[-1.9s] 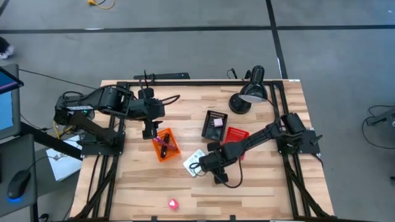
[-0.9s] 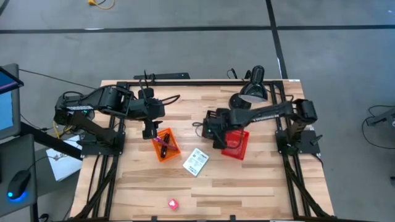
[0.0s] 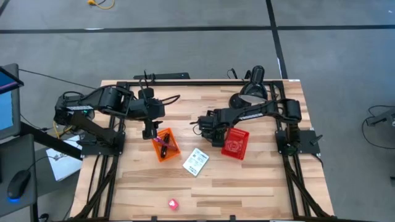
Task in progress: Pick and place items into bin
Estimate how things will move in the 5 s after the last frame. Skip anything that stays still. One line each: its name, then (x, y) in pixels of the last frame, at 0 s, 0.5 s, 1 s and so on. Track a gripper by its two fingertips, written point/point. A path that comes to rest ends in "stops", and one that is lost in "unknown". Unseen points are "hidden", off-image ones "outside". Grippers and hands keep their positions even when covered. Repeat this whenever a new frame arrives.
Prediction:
robot's left gripper: (162, 111)/(163, 121) (162, 111)/(163, 121) (162, 111)/(163, 121) (162, 111)/(163, 121) (165, 108)/(166, 118) (171, 108)/(174, 118) (174, 127)/(176, 137) (162, 189)/(156, 198) (174, 194)/(170, 204) (172, 204)/(167, 213) (176, 204)/(170, 211)
robot's right gripper: (217, 134)/(217, 127) (218, 133)/(219, 125) (208, 153)/(207, 146) (219, 186)/(217, 180) (225, 193)/(223, 188) (237, 192)/(234, 186) (236, 187)/(232, 182) (239, 184)/(236, 179) (235, 190)/(232, 184) (231, 200)/(229, 194) (234, 215)/(231, 208)

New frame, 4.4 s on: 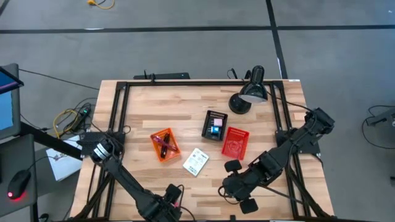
robot's left gripper: (172, 203)/(167, 212) (176, 204)/(170, 212) (178, 200)/(172, 208) (176, 199)/(171, 205) (176, 196)/(172, 202) (210, 166)/(208, 172) (225, 134)/(223, 140) (227, 127)/(226, 133) (222, 131)/(222, 136) stops
robot's right gripper: (231, 198)/(228, 192) (233, 212)/(231, 205) (234, 218)/(231, 211) (235, 217)/(231, 211) (234, 217)/(231, 210) (234, 219)/(231, 213) outside outside outside outside outside

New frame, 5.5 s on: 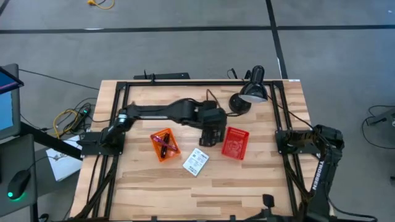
flat white printed packet: (196, 162) (196, 162) (196, 162) (196, 162) (196, 162) (195, 162) (188, 164) (186, 165) (186, 166) (186, 167) (188, 169)
robot's left gripper: (216, 122)/(215, 131) (184, 129)/(185, 140) (173, 147)/(174, 159) (171, 153)/(171, 166) (170, 160)/(171, 171) (169, 172)/(169, 182) (172, 188)/(171, 198) (173, 193)/(173, 202) (179, 187)/(179, 188) (182, 180)/(182, 180) (179, 182)/(179, 182)
robot's right gripper: outside/(245, 220) (218, 205)/(219, 198) (193, 176)/(196, 172) (194, 168)/(195, 168) (196, 169)/(196, 169) (199, 167)/(199, 167) (193, 170)/(193, 170) (187, 175)/(187, 175) (185, 173)/(185, 173) (190, 165)/(190, 165) (190, 170)/(190, 170)

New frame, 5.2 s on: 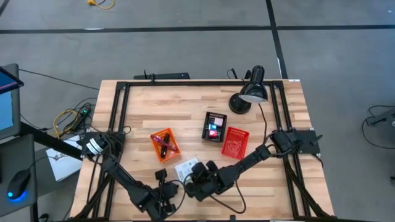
flat white printed packet: (189, 170) (189, 170) (189, 170) (189, 170) (186, 173) (181, 181) (181, 181) (181, 181) (182, 181) (180, 182) (178, 183)
robot's left gripper: (179, 186)/(179, 186) (182, 181)/(182, 181) (182, 177)/(182, 177) (182, 178)/(182, 178) (177, 183)/(177, 183) (173, 187)/(173, 187) (171, 186)/(171, 186) (170, 185)/(170, 185) (173, 187)/(173, 187) (174, 185)/(174, 185) (170, 187)/(170, 187)
robot's right gripper: (190, 175)/(190, 175) (191, 171)/(191, 171) (196, 171)/(196, 171) (195, 179)/(197, 174) (201, 179)/(206, 172) (196, 182)/(200, 176) (195, 183)/(199, 176) (193, 186)/(197, 179) stops

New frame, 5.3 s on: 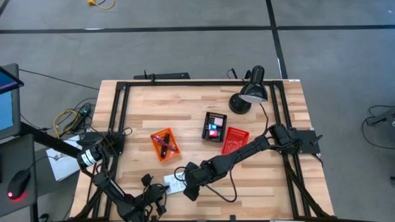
flat white printed packet: (177, 183) (174, 185) (171, 187) (169, 187) (166, 188) (162, 194) (163, 194) (161, 194) (160, 194) (164, 192) (174, 189)
robot's left gripper: (167, 188)/(167, 188) (165, 190)/(165, 190) (164, 190)/(164, 190) (164, 191)/(164, 191) (164, 191)/(164, 191) (168, 197)/(168, 197) (160, 198)/(160, 198) (156, 196)/(156, 196) (152, 199)/(152, 199) (149, 198)/(149, 198) (163, 190)/(163, 190)
robot's right gripper: (189, 189)/(193, 182) (182, 190)/(187, 184) (177, 191)/(182, 185) (177, 194)/(181, 189) (172, 193)/(175, 188) (170, 193)/(173, 188) (179, 201)/(182, 196) (178, 195)/(183, 190) stops

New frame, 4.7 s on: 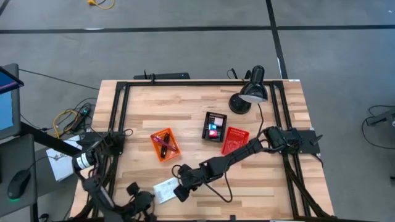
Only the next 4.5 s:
flat white printed packet: (167, 190) (178, 189) (178, 188) (178, 188) (178, 189) (177, 189) (175, 191) stops
robot's left gripper: (153, 195)/(153, 195) (163, 189)/(163, 189) (165, 191)/(165, 191) (170, 192)/(170, 192) (166, 192)/(166, 192) (166, 192)/(166, 192) (163, 196)/(163, 196) (163, 197)/(163, 197) (160, 188)/(160, 188) (161, 189)/(161, 189)
robot's right gripper: (177, 194)/(182, 189) (181, 196)/(186, 190) (193, 195)/(198, 188) (186, 196)/(191, 190) (187, 198)/(193, 192) (186, 193)/(192, 188) (186, 193)/(193, 188) (179, 193)/(186, 189) stops

